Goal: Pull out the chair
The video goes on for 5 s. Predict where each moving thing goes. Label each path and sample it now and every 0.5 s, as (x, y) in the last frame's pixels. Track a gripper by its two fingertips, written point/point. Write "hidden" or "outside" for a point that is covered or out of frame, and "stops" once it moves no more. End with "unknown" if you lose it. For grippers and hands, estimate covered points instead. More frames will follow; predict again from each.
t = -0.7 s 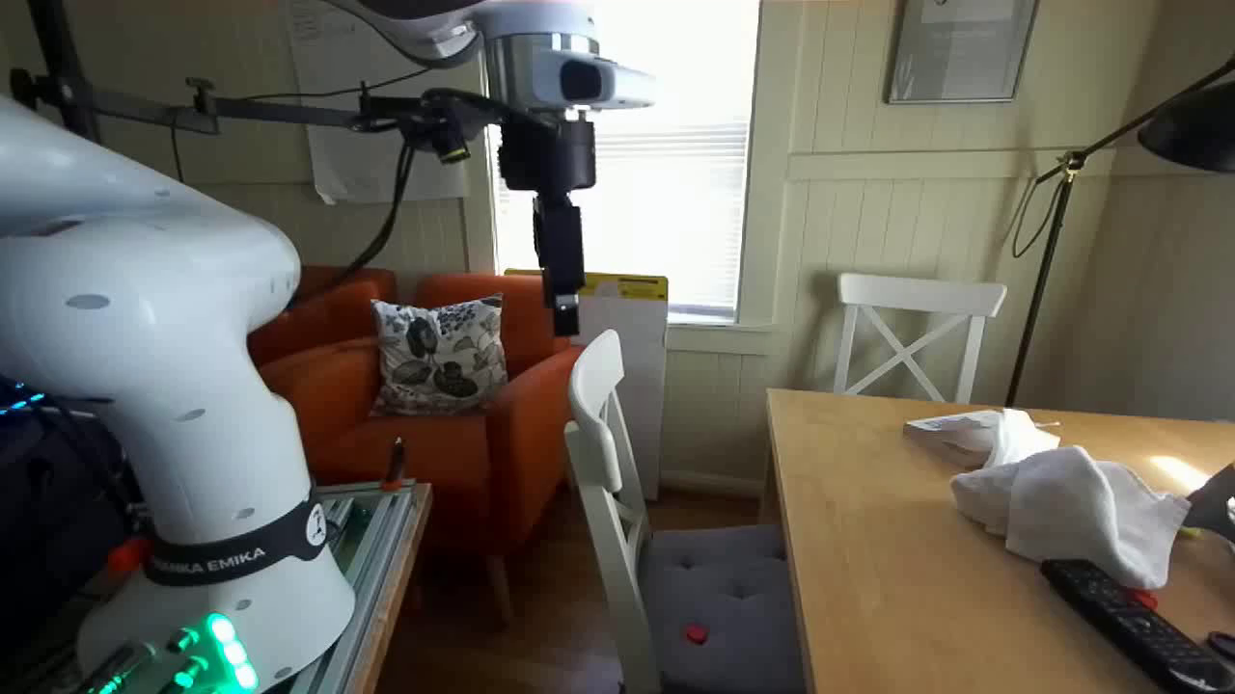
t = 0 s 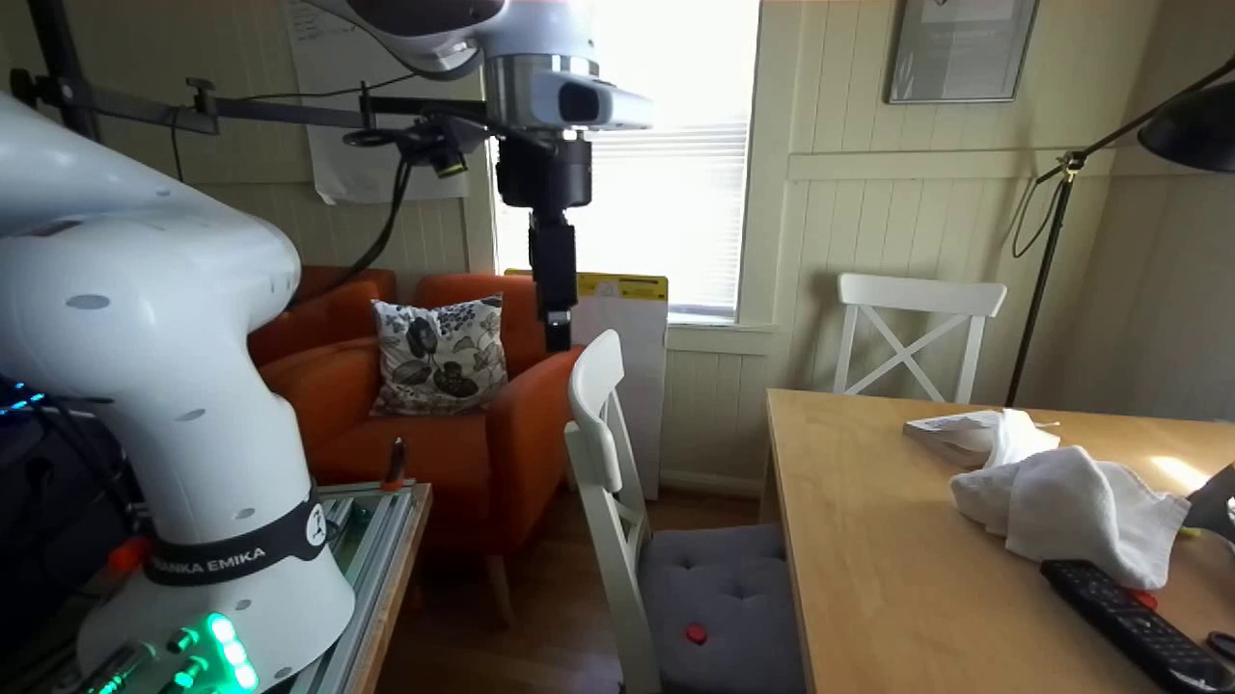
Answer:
gripper: (559, 349)/(551, 322) (560, 345)/(562, 315) (573, 389)/(599, 351) (559, 447)/(600, 404) (552, 436)/(602, 397) (555, 433)/(613, 400) (575, 435)/(633, 401) (573, 447)/(633, 417) (572, 448)/(620, 426) (584, 453)/(615, 438) (589, 451)/(608, 443)

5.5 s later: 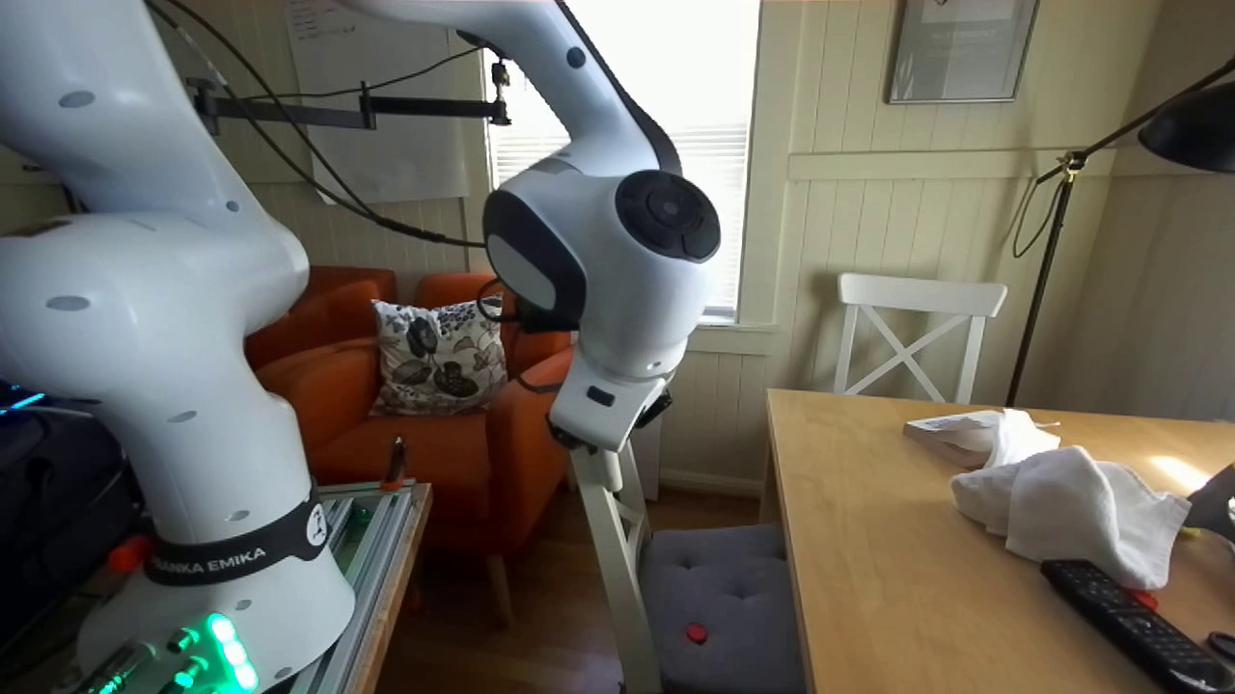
white chair with grey cushion: (671, 567) (671, 568) (668, 574) (664, 581) (661, 587) (646, 597) (633, 606) (623, 614) (615, 619) stops
small red cap: (697, 632) (697, 636) (695, 648) (693, 662) (691, 677) hidden hidden hidden hidden hidden hidden
gripper: (588, 450)/(608, 444) (589, 452)/(609, 446) (592, 459)/(613, 453) (591, 469)/(613, 462) (576, 494)/(600, 485) (554, 524)/(578, 513) (537, 550)/(564, 538) (516, 585)/(545, 569) (506, 603)/(536, 586) (474, 607)/(531, 575) (424, 534)/(530, 471)

